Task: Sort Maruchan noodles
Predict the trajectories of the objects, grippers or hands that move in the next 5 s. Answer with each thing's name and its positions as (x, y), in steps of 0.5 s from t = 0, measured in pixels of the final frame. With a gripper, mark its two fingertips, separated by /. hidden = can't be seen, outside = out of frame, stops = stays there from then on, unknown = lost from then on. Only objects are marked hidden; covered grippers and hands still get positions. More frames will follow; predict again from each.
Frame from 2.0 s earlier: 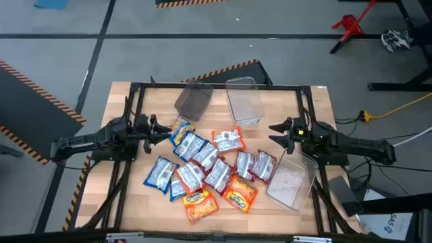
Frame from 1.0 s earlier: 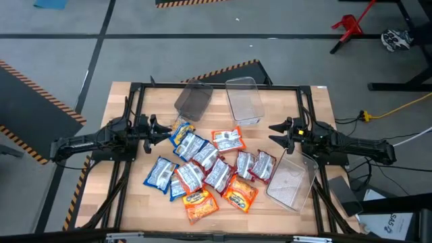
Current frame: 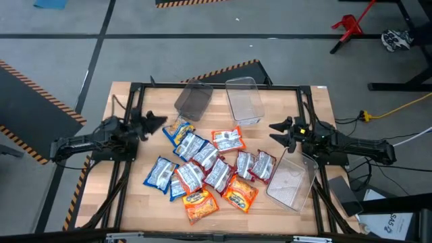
robot's left gripper: (167, 116)/(166, 118) (159, 103)/(158, 104) (155, 98)/(155, 98) (153, 92)/(153, 94) (178, 100)/(180, 108) (168, 116)/(174, 124) (165, 123)/(170, 132) (167, 127)/(172, 135) (170, 131)/(172, 135) (171, 136)/(172, 137) (177, 131)/(178, 132)
robot's right gripper: (270, 133)/(269, 126) (270, 131)/(269, 126) (270, 127)/(270, 124) (271, 124)/(271, 122) stops

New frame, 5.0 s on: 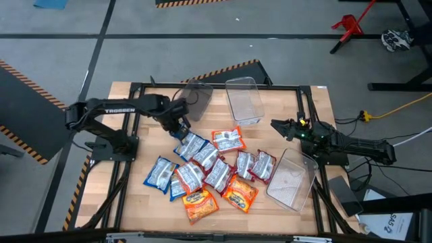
blue noodle packet: (180, 127) (194, 92) (198, 94) (197, 99) stops
blue noodle packet: (161, 175) (161, 175) (161, 175) (161, 175) (161, 175) (161, 175) (161, 175) (160, 178) (160, 175) (161, 173) (166, 165)
robot's left gripper: (177, 131)/(178, 132) (190, 94)/(191, 94) (195, 95)/(195, 95) (194, 99)/(196, 101) (181, 97)/(186, 102) (171, 127)/(174, 134) (166, 149)/(168, 157) (160, 158)/(162, 165) (158, 159)/(159, 163) (161, 161)/(161, 161) (169, 150)/(169, 150)

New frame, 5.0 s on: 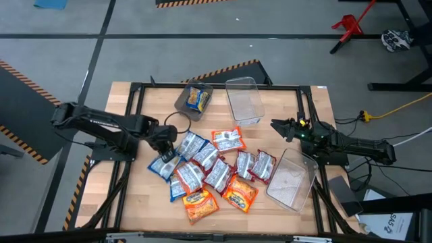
blue noodle packet: (166, 165) (182, 138) (192, 97) (200, 79) (201, 86) (201, 91) (200, 91) (198, 94) (196, 97) (194, 100) (193, 101)
robot's left gripper: (169, 150)/(169, 150) (180, 127)/(180, 127) (185, 88)/(185, 88) (196, 71)/(196, 71) (203, 73)/(203, 73) (199, 77)/(199, 77) (200, 77)/(200, 77) (199, 91)/(199, 91) (188, 102)/(189, 103) (185, 105)/(187, 108) (193, 90)/(195, 93)

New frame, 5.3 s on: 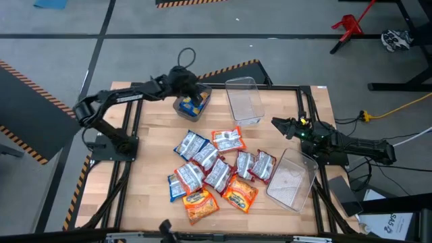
blue noodle packet: (191, 146) (191, 146) (191, 146) (191, 146) (191, 146) (191, 146) (191, 146) (192, 148) (192, 147) (192, 129) (188, 99)
robot's left gripper: (201, 89)/(203, 92) (191, 102)/(194, 105) (193, 95)/(196, 97) (194, 92)/(197, 94) (182, 114)/(184, 119) (186, 127)/(190, 135) (188, 131)/(193, 138) (191, 139)/(194, 142) (193, 139)/(193, 139) (195, 121)/(195, 121) (190, 90)/(190, 90)

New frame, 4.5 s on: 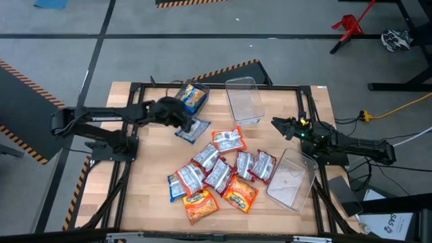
blue noodle packet: (192, 129) (188, 99) (188, 80) (196, 76) (197, 74) (196, 74) (196, 84) (196, 93) (195, 96) stops
robot's left gripper: (195, 121)/(195, 121) (190, 90)/(190, 90) (182, 71)/(182, 72) (192, 71)/(192, 71) (194, 65)/(194, 66) (194, 66)/(194, 67) (198, 76)/(198, 77) (196, 92)/(196, 92) (195, 99)/(197, 103) (188, 102)/(191, 106) (188, 97)/(191, 102)

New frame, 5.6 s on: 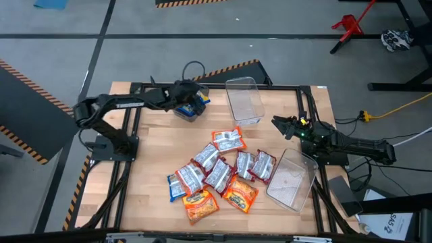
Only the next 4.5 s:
robot's left gripper: (196, 93)/(200, 97) (190, 95)/(194, 98) (190, 92)/(194, 95) (191, 88)/(195, 90) (180, 116)/(183, 119) (173, 136)/(175, 141) (172, 152)/(174, 158) (166, 163)/(168, 171) (169, 171)/(171, 179) (172, 176)/(174, 184)

